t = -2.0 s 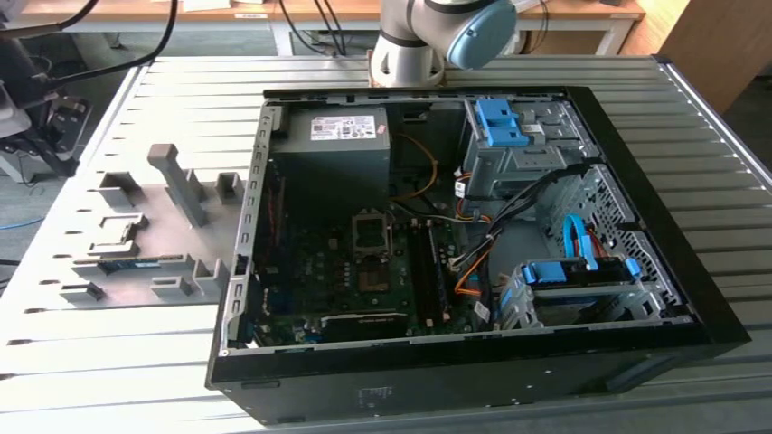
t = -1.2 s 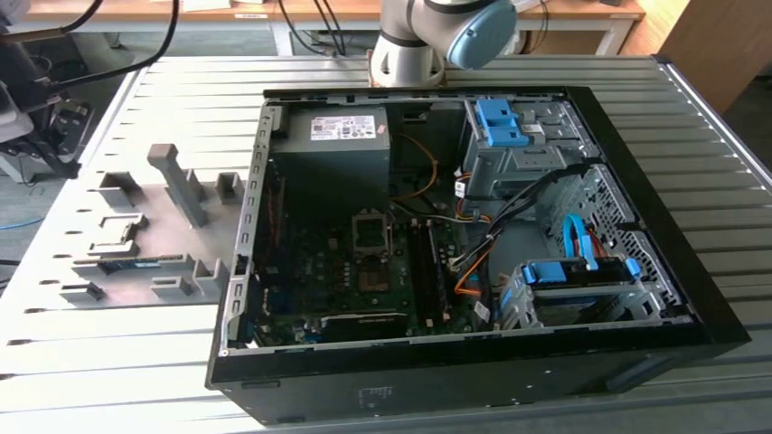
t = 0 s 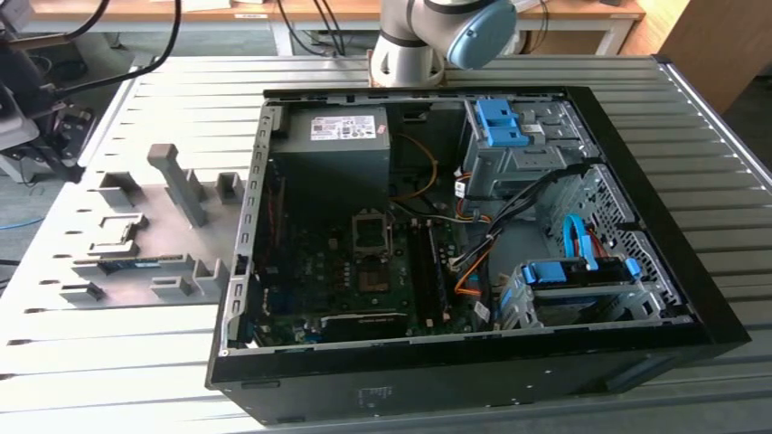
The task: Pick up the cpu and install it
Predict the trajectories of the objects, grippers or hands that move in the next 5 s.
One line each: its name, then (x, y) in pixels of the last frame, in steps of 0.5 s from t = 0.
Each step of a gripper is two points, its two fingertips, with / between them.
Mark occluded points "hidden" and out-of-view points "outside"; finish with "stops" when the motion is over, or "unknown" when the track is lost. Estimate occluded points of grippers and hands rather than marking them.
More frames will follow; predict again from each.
gripper: (77, 179)/(77, 179) (79, 180)/(78, 180) (80, 182)/(80, 182) (81, 183)/(81, 183) (83, 185)/(82, 185) (84, 186)/(84, 186) (85, 187)/(85, 187) stops

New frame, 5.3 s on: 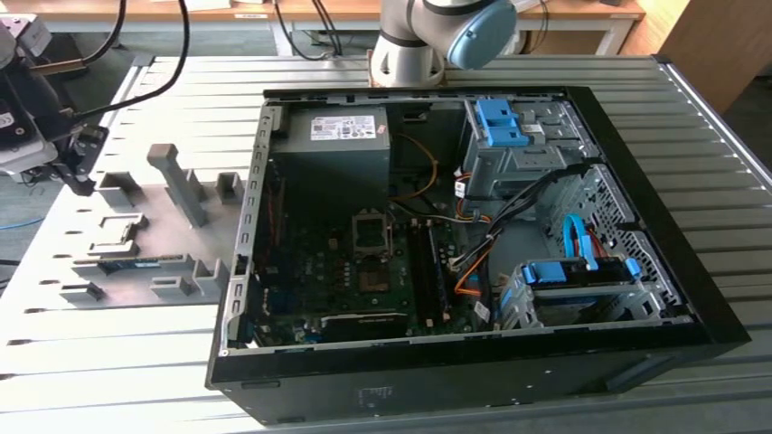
gripper: (89, 192)/(89, 192) (90, 194)/(90, 194) (91, 195)/(91, 195) (92, 196)/(92, 196) (93, 197)/(93, 197) (94, 198)/(94, 198) (95, 199)/(95, 199) (96, 200)/(96, 200) (97, 202)/(97, 202) stops

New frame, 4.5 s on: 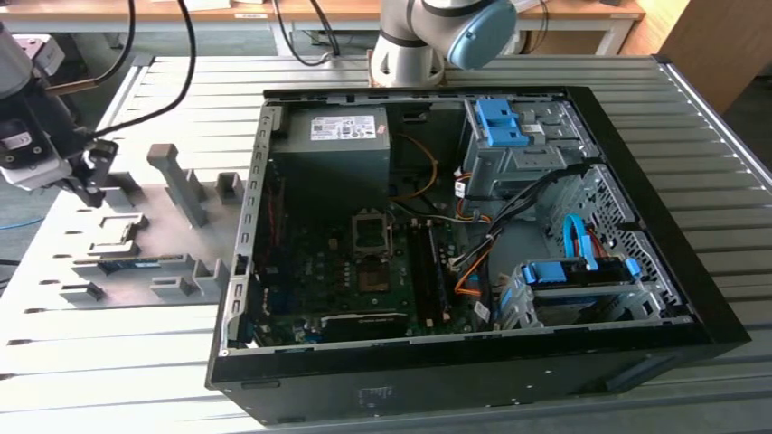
gripper: (99, 203)/(98, 203) (100, 205)/(100, 205) (103, 209)/(103, 209) (104, 213)/(103, 213) (104, 216)/(104, 216) (104, 218)/(104, 218) (105, 219)/(105, 219) (105, 219)/(105, 219) (105, 219)/(105, 219) (108, 219)/(102, 220) (117, 219)/(93, 220)

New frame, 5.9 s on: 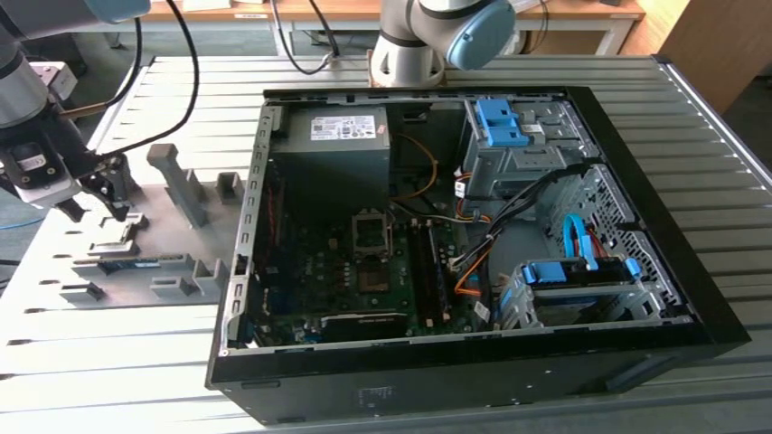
gripper: (124, 218)/(85, 220) (127, 221)/(88, 223) (129, 226)/(91, 228) (131, 233)/(93, 235) (136, 235)/(98, 237) stops

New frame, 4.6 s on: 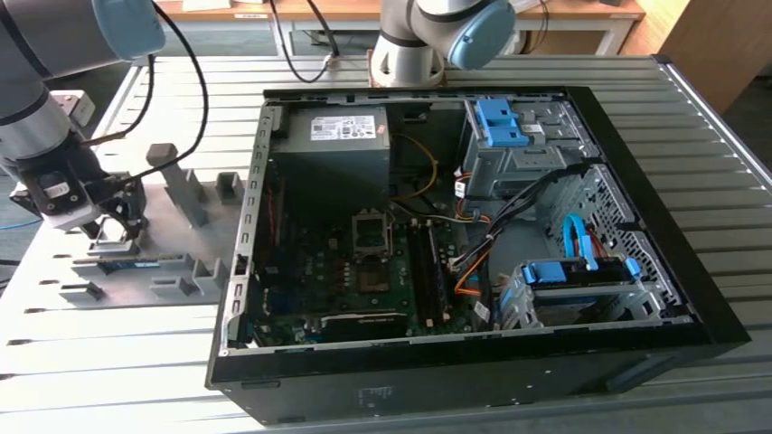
silver square CPU: (115, 233) (115, 233) (115, 233) (114, 232) (111, 228) (108, 224) (105, 221) (101, 217) (99, 215) (97, 212) (95, 210)
gripper: (137, 233)/(100, 235) (135, 234)/(103, 236) (133, 234)/(105, 236) (133, 234)/(105, 236) (130, 232)/(102, 233) (124, 225)/(95, 226) (121, 222)/(92, 223) (119, 219)/(89, 221) (117, 217)/(87, 218) stops

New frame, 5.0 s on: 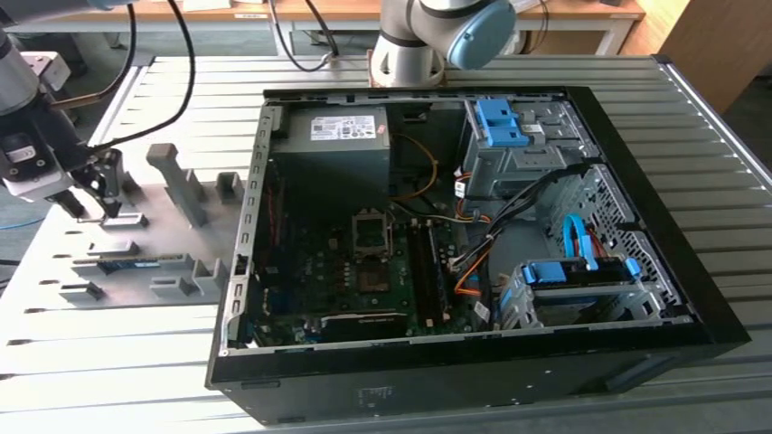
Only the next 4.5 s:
silver square CPU: (95, 210) (93, 207) (90, 205) (88, 203) (85, 199) (83, 196) (79, 192) (76, 189) stops
gripper: (114, 213)/(84, 215) (112, 211)/(81, 212) (110, 208)/(79, 210) (108, 206)/(77, 207) (105, 203)/(74, 204) (102, 199)/(70, 200) (99, 195)/(66, 196) (96, 192)/(63, 194) (94, 189)/(61, 191) (90, 185)/(57, 187)

